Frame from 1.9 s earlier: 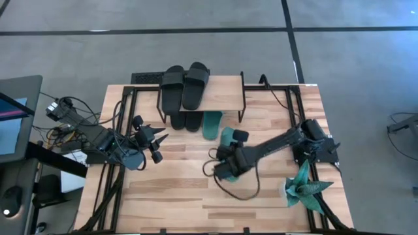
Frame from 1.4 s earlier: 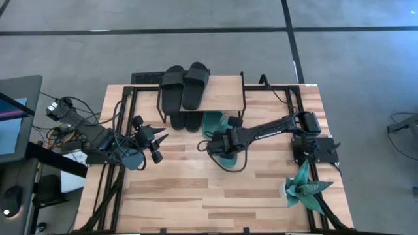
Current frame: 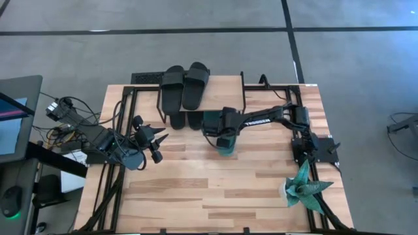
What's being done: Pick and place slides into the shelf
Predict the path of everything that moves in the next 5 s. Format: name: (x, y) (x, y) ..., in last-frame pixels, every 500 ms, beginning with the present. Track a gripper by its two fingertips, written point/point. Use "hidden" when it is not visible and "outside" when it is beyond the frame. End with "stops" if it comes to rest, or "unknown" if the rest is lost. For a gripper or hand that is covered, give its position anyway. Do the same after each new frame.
green slide sandal: (228, 131) (229, 126) (229, 122) (228, 124) (228, 125) stops
robot's left gripper: (166, 129)/(169, 134) (166, 127)/(169, 132) (166, 126)/(169, 131) (166, 126)/(169, 131) (166, 126)/(169, 131) (166, 126)/(169, 131) (166, 126)/(169, 131) (166, 126)/(169, 131) (169, 130)/(172, 134) (173, 135)/(176, 140) (173, 133)/(175, 138)
robot's right gripper: (224, 125)/(224, 125) (223, 118)/(223, 118) (224, 114)/(224, 114) (223, 118)/(224, 115) (224, 119)/(225, 116) (225, 121)/(226, 116) (224, 127)/(227, 118) (227, 132)/(230, 124) (223, 136)/(225, 131) (222, 145)/(222, 145) (221, 152)/(221, 152)

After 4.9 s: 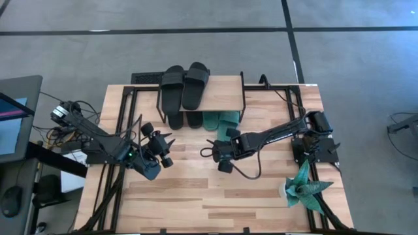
green slide sandal: (227, 128) (227, 128) (227, 128) (228, 123) (228, 114) (229, 111) stops
robot's right gripper: (221, 151)/(221, 151) (222, 151)/(222, 151) (222, 153)/(222, 153) (224, 143)/(224, 143) (227, 133)/(227, 133) (227, 131)/(227, 131) (226, 131)/(226, 131) (225, 130)/(225, 130) (222, 131)/(222, 131) (226, 136)/(226, 136) (222, 137)/(222, 137)

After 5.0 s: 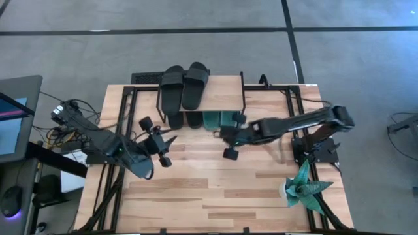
robot's left gripper: (175, 130)/(178, 135) (164, 94)/(168, 101) (147, 75)/(152, 82) (140, 78)/(143, 84) (134, 88)/(137, 93) (135, 98)/(137, 102) (140, 102)/(142, 106) (148, 107)/(150, 111) (155, 112)/(156, 115) stops
robot's right gripper: (222, 135)/(222, 135) (243, 102)/(243, 102) (281, 88)/(281, 88) (290, 93)/(290, 93) (289, 102)/(289, 102) (287, 107)/(287, 107) (273, 114)/(273, 114) (268, 116)/(268, 116) (267, 115)/(267, 115) (263, 119)/(263, 119) (260, 127)/(260, 127)

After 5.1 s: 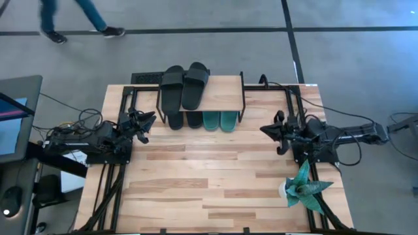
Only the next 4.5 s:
robot's left gripper: (156, 112)/(157, 116) (156, 112)/(157, 115) (159, 117)/(161, 120) (161, 120)/(163, 124) (165, 139)/(165, 143) stops

